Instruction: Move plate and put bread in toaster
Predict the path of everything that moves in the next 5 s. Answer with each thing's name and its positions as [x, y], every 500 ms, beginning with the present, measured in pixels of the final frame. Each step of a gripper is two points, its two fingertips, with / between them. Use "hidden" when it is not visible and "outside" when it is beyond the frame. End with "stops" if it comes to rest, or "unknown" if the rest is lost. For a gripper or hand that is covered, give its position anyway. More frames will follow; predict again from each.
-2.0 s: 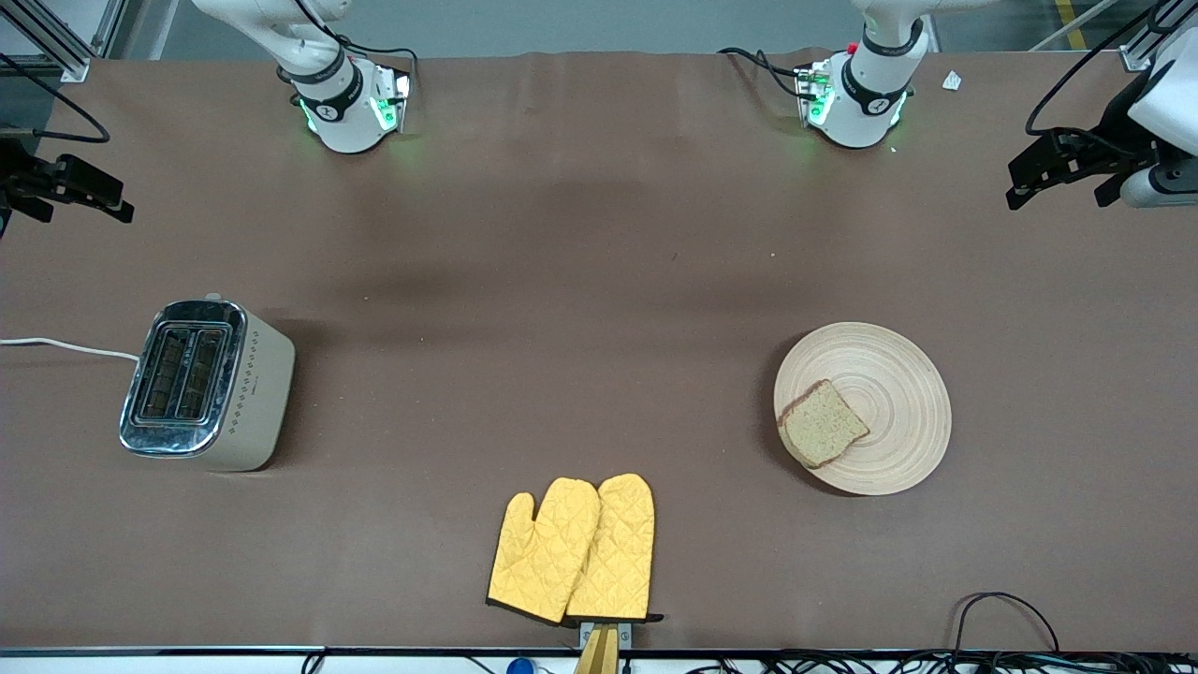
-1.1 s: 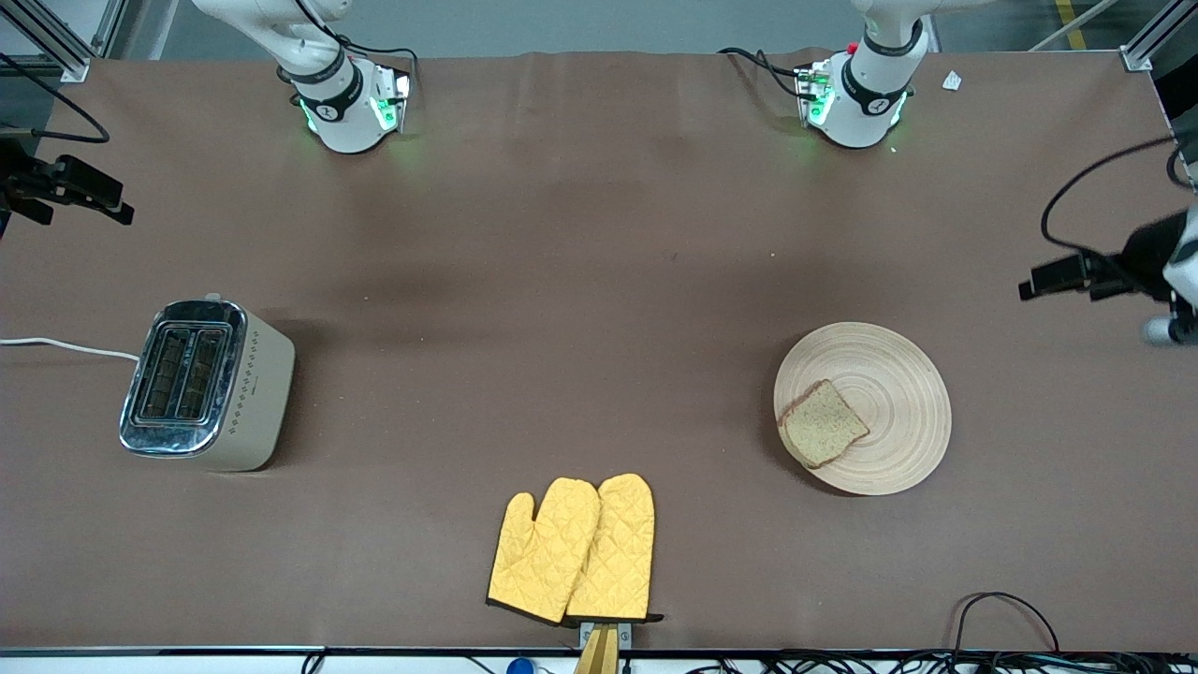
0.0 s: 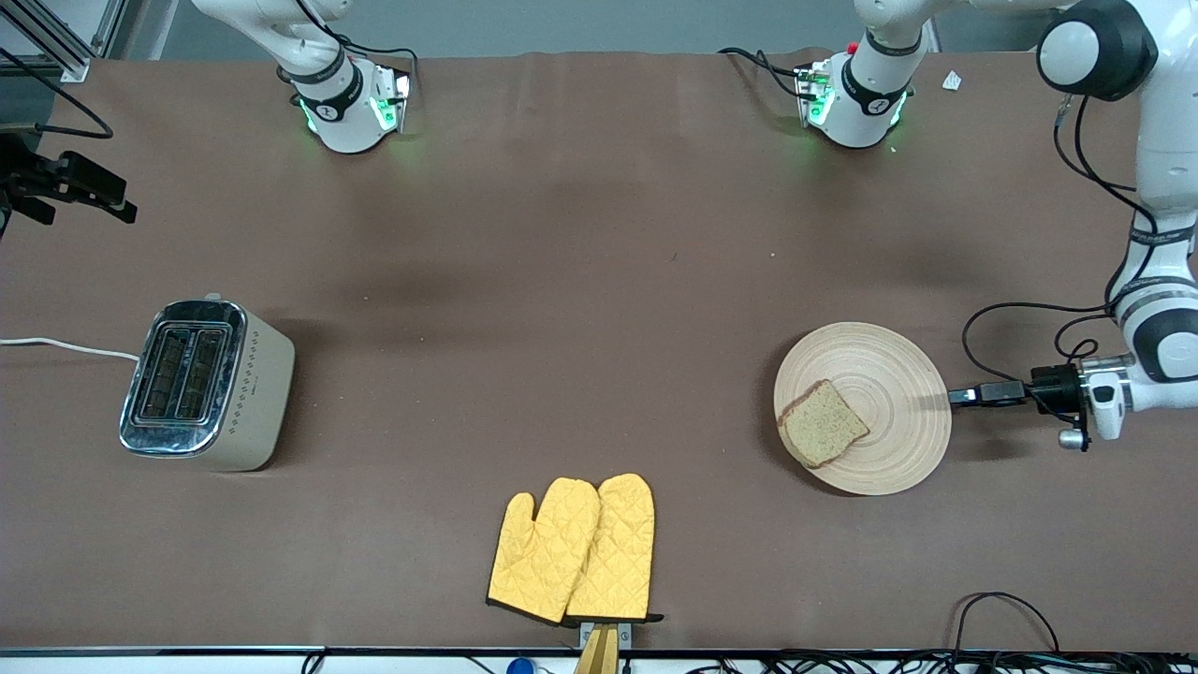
round wooden plate: [863, 408] [863, 408] [863, 408] [842, 406] [742, 393] [637, 379] [549, 367] [539, 365] [529, 363] stops
slice of bread: [822, 425] [822, 425] [822, 425] [797, 411] [695, 395] [589, 380] [499, 367] [491, 366] [484, 364] stops
robot's left gripper: [950, 398]/[956, 402] [928, 401]/[931, 405] [923, 402]/[924, 405] [905, 406]/[905, 408] [851, 412]/[851, 414] [707, 403]/[708, 405] [605, 372]/[607, 374] [581, 364]/[584, 365] [578, 370]/[590, 375] [646, 434]/[672, 423] [720, 437]/[760, 426]
robot's right gripper: [58, 221]/[133, 219] [59, 219]/[134, 218] [64, 220]/[138, 218] [73, 220]/[149, 214] [69, 221]/[147, 213] [117, 251]/[187, 238] [248, 337]/[308, 324] [315, 381]/[368, 370] [369, 391]/[419, 379] [394, 378]/[440, 365] [418, 354]/[457, 344]

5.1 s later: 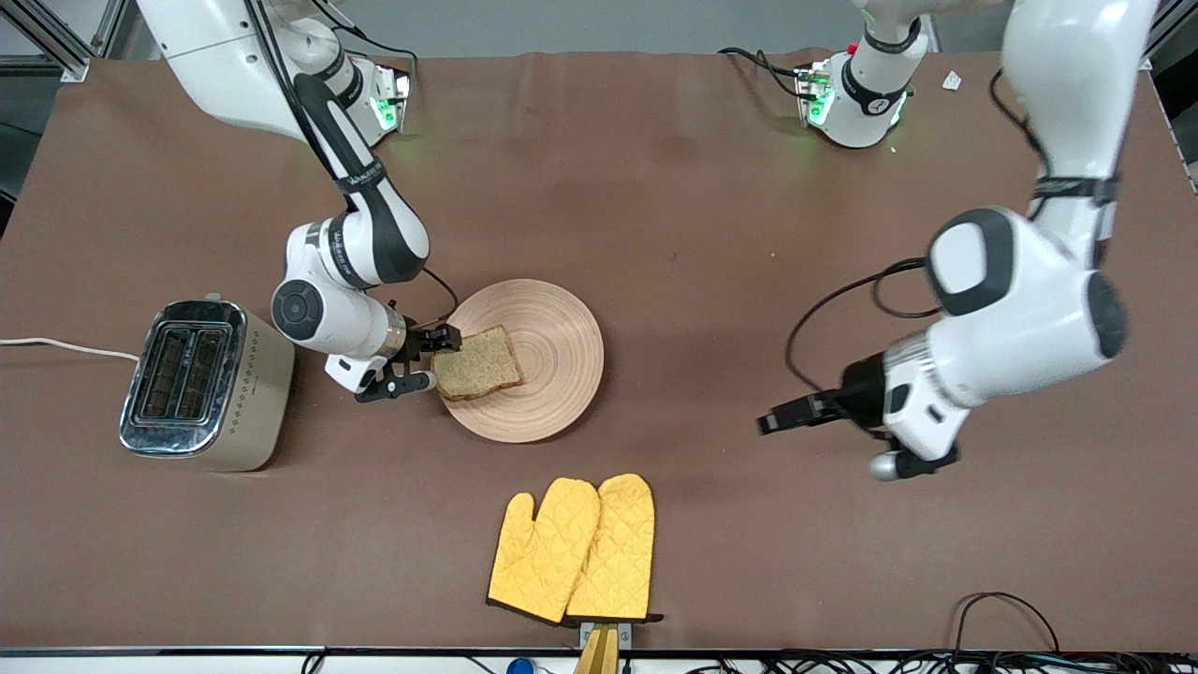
slice of bread: [477, 363] [477, 363] [477, 363] [477, 363] [477, 363] [477, 363] [451, 354] [380, 336] [248, 334] [137, 357] [122, 373]
robot's left gripper: [761, 426]/[804, 417] [901, 370]/[965, 364] [980, 272]/[1058, 267] [986, 239]/[1065, 235] [982, 232]/[1060, 229] [980, 229]/[1059, 226] [987, 228]/[1067, 225] [986, 230]/[1066, 227] [989, 229]/[1069, 226] [987, 230]/[1067, 227] [976, 226]/[1057, 224]
robot's right gripper: [418, 356]/[456, 346] [421, 368]/[455, 359] [426, 373]/[457, 365] [427, 373]/[455, 366] [427, 373]/[448, 368] [434, 372]/[436, 371] [424, 361]/[426, 360] [344, 336]/[346, 335] [192, 326]/[195, 326] [65, 347]/[69, 347] [64, 349]/[67, 350]

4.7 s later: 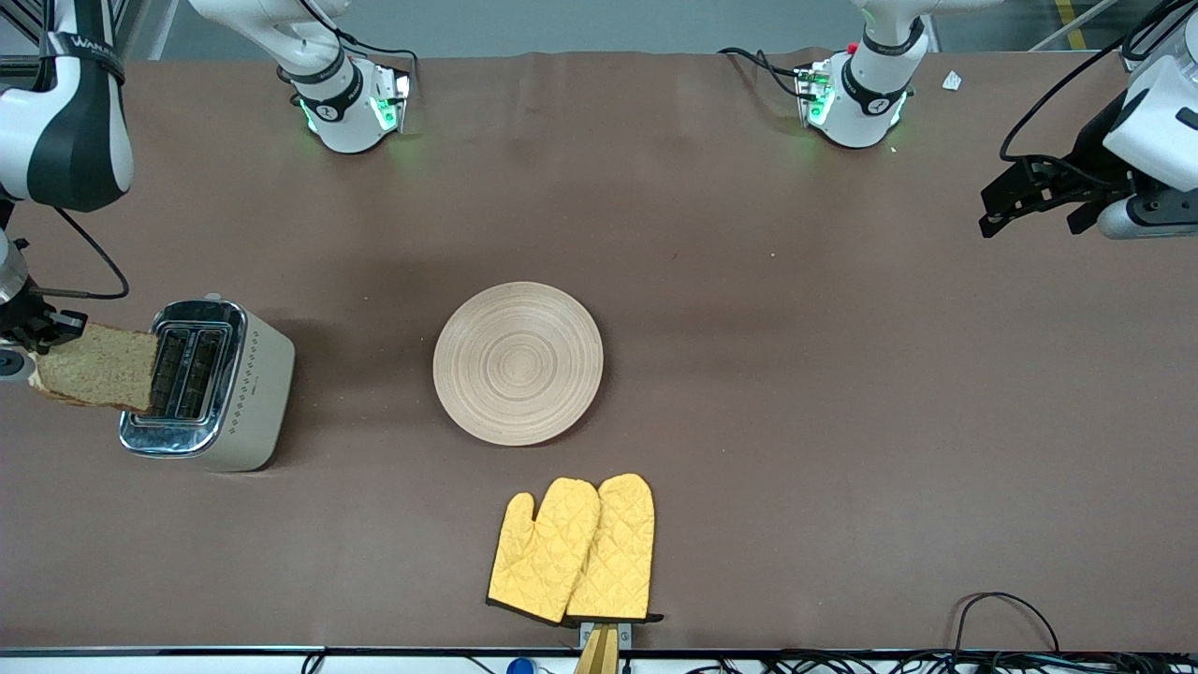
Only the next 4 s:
slice of bread: [95, 369] [143, 376] [156, 371] [164, 373] [173, 375] [180, 381] stops
robot's left gripper: [987, 230]/[1067, 227] [963, 224]/[1047, 223] [981, 226]/[1065, 229] [985, 227]/[1070, 229] [999, 228]/[1084, 229] [1009, 236]/[1094, 236] stops
robot's right gripper: [39, 348]/[43, 349] [85, 351]/[88, 352] [101, 347]/[104, 348] [114, 343]/[117, 343] [134, 358]/[137, 359] [152, 359]/[180, 367] [171, 363]/[233, 382] [102, 328]/[178, 331] outside/[77, 241]

